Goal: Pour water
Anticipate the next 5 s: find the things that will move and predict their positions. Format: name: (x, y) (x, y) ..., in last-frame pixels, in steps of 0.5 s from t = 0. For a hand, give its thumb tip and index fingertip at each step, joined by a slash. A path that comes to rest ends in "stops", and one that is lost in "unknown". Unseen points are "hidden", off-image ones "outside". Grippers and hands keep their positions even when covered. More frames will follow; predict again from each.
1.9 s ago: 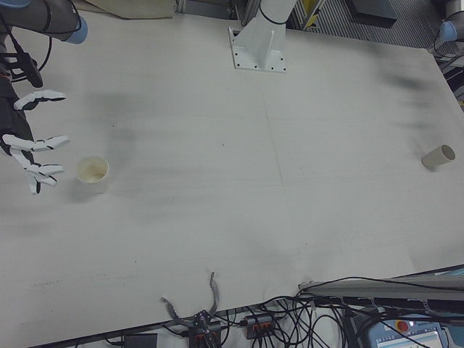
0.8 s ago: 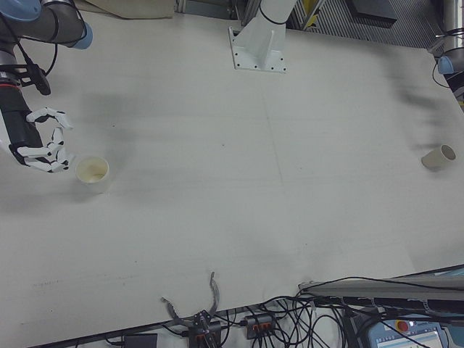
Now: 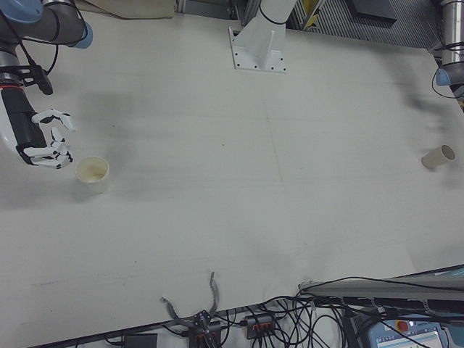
left robot hand: (75, 130)/(54, 128) (84, 132)/(63, 130) (83, 129)/(65, 127) (80, 125)/(66, 123) (80, 123)/(66, 124) (79, 122)/(66, 125) (77, 119)/(65, 124) (76, 120)/(65, 125) stops
right robot hand: outside outside outside (441, 133)/(463, 164) (436, 136)/(459, 168) (431, 138)/(455, 172) stops

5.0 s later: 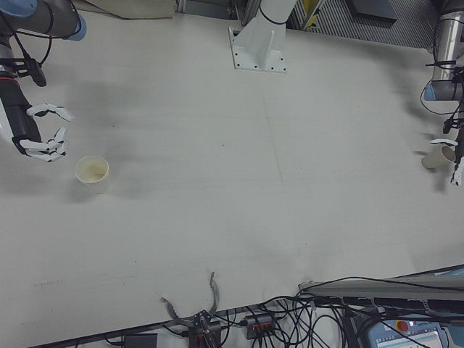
stack of white paper cups: (94, 175) (94, 175) (94, 175) (94, 175) (94, 175) (94, 175) (94, 175) (94, 175) (98, 169) (104, 162) (107, 153)
beige cup: (439, 157) (438, 157) (437, 157) (438, 156) (442, 156) (445, 156) (446, 155) stops
left robot hand: (72, 120)/(64, 128) (72, 119)/(64, 129) (72, 118)/(64, 130) (72, 118)/(66, 131) (71, 118)/(67, 132) (66, 125)/(56, 149) (60, 136)/(39, 175) (53, 146)/(23, 200) (68, 151)/(45, 199) (93, 153)/(86, 185) (112, 153)/(119, 171)
right robot hand: (430, 142)/(455, 175) (430, 143)/(451, 175) (429, 145)/(448, 176) (428, 146)/(441, 168) (430, 151)/(437, 162) (432, 153)/(438, 161) stops

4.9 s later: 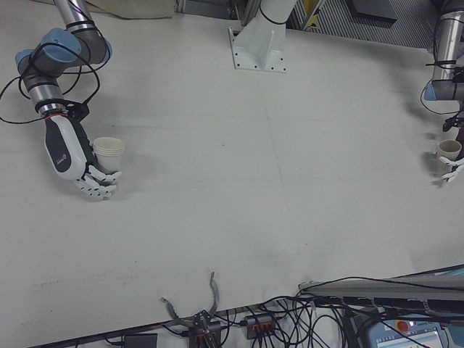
stack of white paper cups: (109, 155) (100, 144) (92, 133) (129, 98) (170, 62) (268, 51) (347, 52) (303, 52) (260, 51) (193, 74) (76, 147)
beige cup: (448, 153) (447, 151) (447, 149) (431, 139) (414, 129) (380, 122) (351, 118) (360, 122) (369, 126) (388, 130) (427, 135)
left robot hand: (114, 154)/(120, 173) (105, 146)/(110, 162) (97, 137)/(99, 151) (135, 108)/(140, 124) (176, 79)/(184, 96) (271, 69)/(288, 85) (346, 69)/(370, 83) (302, 67)/(320, 81) (258, 66)/(271, 78) (197, 87)/(203, 98) (99, 155)/(94, 165)
right robot hand: (434, 151)/(440, 158) (434, 149)/(439, 156) (433, 147)/(438, 155) (417, 136)/(420, 144) (400, 124)/(402, 133) (366, 116)/(366, 126) (338, 113)/(337, 123) (347, 116)/(347, 126) (356, 119)/(357, 129) (375, 123)/(377, 133) (415, 130)/(420, 140)

